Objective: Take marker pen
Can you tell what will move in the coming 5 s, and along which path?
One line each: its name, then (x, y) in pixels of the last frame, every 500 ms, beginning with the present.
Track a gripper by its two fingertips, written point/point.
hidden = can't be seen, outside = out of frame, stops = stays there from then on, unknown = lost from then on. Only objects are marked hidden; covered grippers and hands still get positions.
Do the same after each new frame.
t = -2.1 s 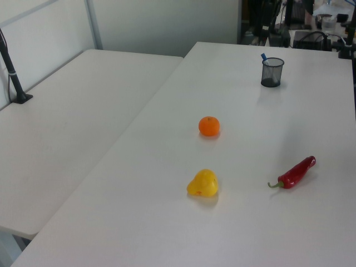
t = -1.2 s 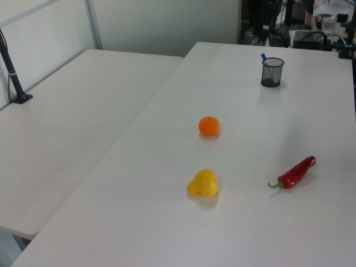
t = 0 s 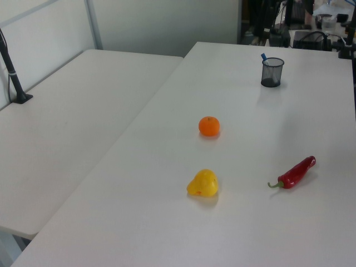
blue and white marker pen: (270, 68) (270, 68) (270, 68) (270, 68) (270, 68) (270, 68) (270, 68) (270, 55) (272, 34) (267, 33) (259, 55)
gripper: (270, 29)/(265, 39) (269, 16)/(260, 26) (270, 26)/(260, 35) (268, 43)/(262, 50) (266, 49)/(260, 56) (263, 55)/(257, 62) (262, 57)/(260, 59) (262, 44)/(260, 46) (266, 19)/(264, 21) (259, 20)/(257, 21) (247, 40)/(246, 42)

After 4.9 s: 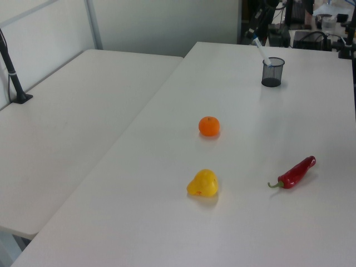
blue and white marker pen: (261, 50) (249, 86) (244, 120) (232, 138) (226, 144) (224, 150) (223, 154) (225, 150) (223, 152) stops
gripper: (250, 36)/(248, 37) (235, 72)/(233, 74) (228, 109)/(227, 111) (216, 128)/(215, 130) (208, 133)/(206, 135) (209, 136)/(206, 142) (211, 124)/(204, 136) (227, 93)/(220, 104) (256, 61)/(247, 71) (284, 37)/(274, 45) (276, 35)/(270, 44)

